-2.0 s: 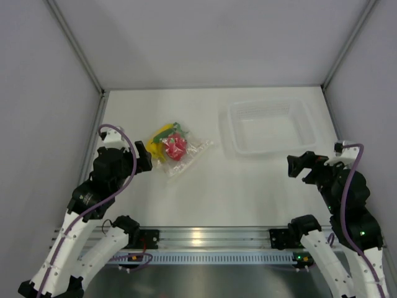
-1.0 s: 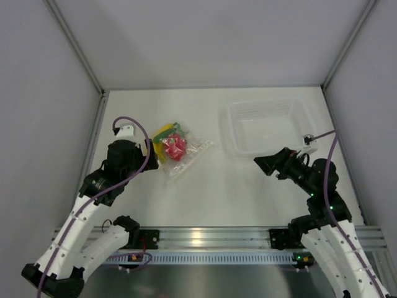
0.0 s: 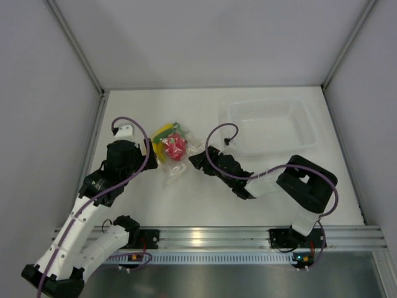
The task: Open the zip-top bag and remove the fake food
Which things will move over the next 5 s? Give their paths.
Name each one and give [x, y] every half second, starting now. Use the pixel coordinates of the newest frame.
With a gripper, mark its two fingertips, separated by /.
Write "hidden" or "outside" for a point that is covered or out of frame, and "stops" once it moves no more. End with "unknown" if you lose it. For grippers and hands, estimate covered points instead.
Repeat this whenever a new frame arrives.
clear zip-top bag: [177, 150] [176, 150] [175, 148] [185, 153] [209, 180] [216, 193] [219, 201] [222, 202] [222, 205] [220, 204] [218, 203]
red toy dragon fruit: [176, 145] [175, 145] [176, 142] [186, 149] [207, 178] [213, 194] [215, 203] [218, 204] [218, 207] [212, 205] [213, 204]
yellow toy bananas: [158, 142] [158, 142] [160, 143] [178, 160] [212, 193] [227, 205] [233, 213] [237, 216] [236, 222] [231, 221] [231, 217]
green toy cucumber: [164, 134] [164, 134] [165, 133] [175, 145] [196, 182] [203, 204] [207, 220] [209, 221] [206, 222] [201, 222] [202, 220]
robot's left gripper: [131, 158]/[154, 155] [132, 158]/[155, 155] [132, 158]/[156, 156] [131, 158]/[154, 155] [143, 155]/[165, 156] [183, 156]/[189, 174] [191, 173]/[187, 194] [193, 171]/[189, 191] [197, 161]/[195, 185] [196, 170]/[195, 180] [196, 173]/[196, 176]
robot's right gripper: [190, 158]/[199, 161] [185, 157]/[192, 161] [187, 148]/[187, 148] [192, 143]/[193, 143] [211, 168]/[211, 168] [222, 189]/[222, 189] [222, 193]/[222, 192] [226, 194]/[226, 194] [225, 198]/[225, 198] [221, 196]/[221, 196] [221, 194]/[221, 194]

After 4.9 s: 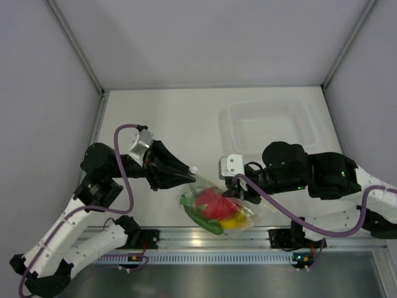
clear zip-top bag: [220, 203] [211, 199] [207, 197] [207, 206] [207, 204] [209, 205] [210, 204] [210, 183] [200, 163] [203, 173] [206, 180]
red toy dragon fruit: [213, 204] [210, 200] [209, 196] [205, 206] [206, 203] [209, 205] [209, 205] [207, 184] [201, 165] [203, 175] [204, 184]
yellow toy bananas: [231, 219] [228, 209] [226, 201] [220, 217] [222, 210] [225, 213] [225, 216] [216, 201] [210, 179] [212, 186] [215, 193]
green toy cucumber: [202, 220] [200, 218] [199, 214] [190, 221] [192, 220] [195, 221] [193, 220] [188, 192] [185, 174] [188, 184] [191, 197]
robot's left gripper: [197, 172]/[196, 178] [197, 173]/[197, 173] [205, 174]/[205, 174] [202, 180]/[202, 180] [202, 181]/[202, 181] [201, 182]/[201, 182] [202, 179]/[202, 179] [197, 143]/[197, 143] [181, 126]/[181, 126] [198, 148]/[198, 148] [203, 161]/[203, 161]
robot's right gripper: [222, 194]/[222, 194] [221, 190]/[222, 185] [216, 170]/[222, 156] [204, 182]/[207, 171] [198, 178]/[199, 176] [198, 179]/[198, 177] [210, 181]/[210, 179] [229, 181]/[230, 179] [237, 184]/[238, 182] [230, 192]/[233, 187] [234, 178]/[243, 170]

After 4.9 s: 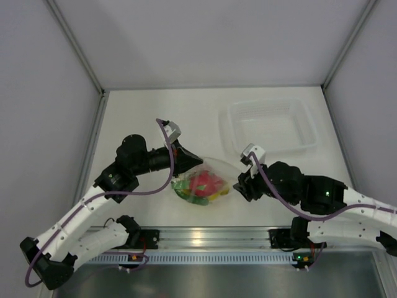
clear zip-top bag: [205, 179] [210, 183] [215, 186] [218, 180] [224, 173] [230, 170] [230, 169] [225, 166] [210, 164] [202, 166] [205, 170]
red toy dragon fruit: [203, 184] [207, 186] [212, 187] [215, 181] [221, 173] [225, 170] [225, 168] [222, 164] [210, 162] [205, 165] [208, 171]
yellow toy bananas: [214, 192] [217, 195] [221, 198] [222, 195] [234, 186] [244, 181] [244, 179] [237, 180] [210, 179] [192, 179] [191, 178]
green toy cucumber: [190, 197] [194, 199] [197, 199] [200, 186] [214, 169] [228, 163] [230, 162] [226, 162] [202, 162] [186, 164] [192, 163]
robot's left gripper: [202, 160]/[202, 160] [206, 164]/[206, 164] [214, 161]/[214, 161] [213, 158]/[213, 158] [208, 125]/[213, 130] [190, 139]/[204, 141] [198, 171]/[211, 169] [209, 166]/[209, 165] [187, 134]/[187, 134] [192, 148]/[192, 148] [207, 149]/[207, 149]
robot's right gripper: [234, 185]/[241, 176] [235, 164]/[244, 157] [227, 175]/[232, 166] [229, 171]/[229, 171] [228, 160]/[228, 160] [230, 154]/[230, 154] [228, 150]/[228, 150] [226, 152]/[226, 152] [227, 153]/[227, 153] [232, 165]/[234, 166] [230, 153]/[234, 152]

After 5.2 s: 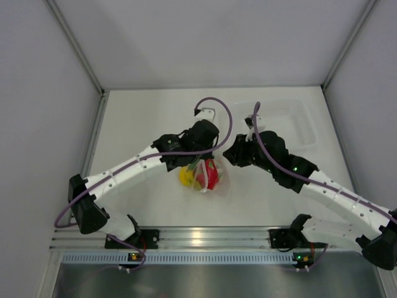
clear zip-top bag: [205, 172] [206, 172] [206, 172] [205, 173] [205, 174] [203, 175] [201, 176] [201, 177] [201, 177] [197, 176] [192, 175]
red toy dragon fruit: [208, 174] [210, 172] [210, 172] [211, 173] [210, 175] [208, 176] [206, 178] [206, 178] [205, 178] [202, 178] [199, 177]
yellow toy bananas: [189, 176] [191, 176] [192, 176] [192, 177] [192, 179] [190, 181] [187, 183] [187, 184] [187, 184] [185, 184] [181, 182]
green toy cucumber: [194, 163] [197, 163] [198, 163] [198, 164] [198, 166] [197, 167] [195, 169] [195, 169] [192, 169] [190, 168] [185, 166]
robot's left gripper: [208, 149]/[208, 149] [212, 148]/[212, 148] [215, 148]/[215, 148] [216, 149]/[216, 149] [215, 153]/[215, 153] [213, 152]/[213, 152] [213, 152]/[213, 152] [213, 152]/[213, 152] [212, 152]/[212, 152] [205, 152]/[205, 152] [195, 153]/[195, 153]
robot's right gripper: [224, 153]/[228, 152] [218, 164]/[222, 163] [217, 165]/[221, 165] [212, 163]/[219, 163] [214, 162]/[219, 162] [213, 162]/[218, 163] [215, 166]/[215, 166] [219, 167]/[219, 167] [210, 170]/[215, 169] [201, 174]/[219, 172] [192, 171]/[210, 171]

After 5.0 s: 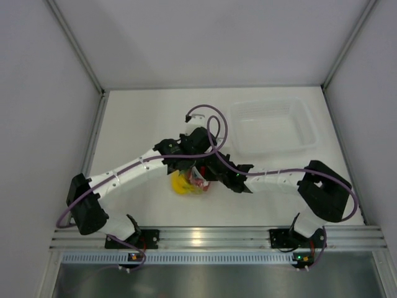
red toy dragon fruit: [199, 177] [200, 177] [198, 178] [196, 177] [192, 176] [191, 175] [194, 176] [200, 177] [196, 174] [192, 173] [198, 176]
yellow toy bananas: [181, 182] [181, 183] [179, 183] [178, 184] [174, 181] [173, 181] [175, 181] [179, 183] [178, 182] [174, 180] [178, 183]
robot's left gripper: [195, 153]/[195, 153] [197, 153]/[197, 153] [197, 156]/[197, 156] [193, 155]/[193, 155] [185, 153]/[185, 153] [183, 154]/[183, 154] [187, 157]/[187, 157] [192, 159]/[192, 159] [181, 156]/[181, 156] [177, 156]/[177, 156] [185, 159]/[185, 159]
robot's right gripper: [192, 171]/[210, 171] [197, 172]/[214, 170] [194, 175]/[207, 173] [191, 174]/[207, 172] [183, 173]/[202, 171] [182, 171]/[199, 169] [188, 172]/[205, 170] [195, 176]/[212, 171] [186, 173]/[206, 169] [181, 172]/[201, 168] [189, 174]/[207, 171]

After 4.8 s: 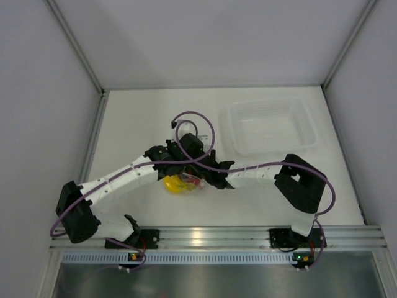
clear zip-top bag: [185, 174] [197, 179] [202, 181] [203, 177] [203, 175] [203, 175] [203, 174] [201, 174] [194, 174] [190, 174] [190, 174]
red toy dragon fruit: [193, 174] [206, 179] [212, 180] [215, 175] [217, 173] [220, 173] [224, 173] [225, 176] [217, 176] [212, 176] [212, 176]
yellow toy bananas: [174, 181] [185, 186] [191, 188] [193, 183] [194, 181] [194, 181] [195, 181] [192, 181] [184, 176] [180, 172] [180, 172]
green toy cucumber: hidden [192, 174] [195, 174] [198, 170] [200, 169] [201, 170] [202, 170] [201, 170] hidden hidden hidden
robot's left gripper: [180, 156]/[180, 156] [191, 161]/[191, 161] [197, 162]/[197, 162] [205, 157]/[205, 157] [205, 157]/[205, 157] [207, 157]/[207, 157] [203, 157]/[203, 157] [197, 157]/[197, 157] [197, 159]/[197, 159] [198, 160]/[198, 160] [199, 161]/[199, 161]
robot's right gripper: [183, 171]/[201, 168] [198, 178]/[216, 173] [202, 179]/[221, 173] [207, 168]/[226, 165] [206, 165]/[225, 162] [209, 168]/[228, 162] [211, 167]/[229, 161] [214, 168]/[231, 162] [223, 159]/[223, 159] [218, 172]/[222, 171] [210, 166]/[216, 164]

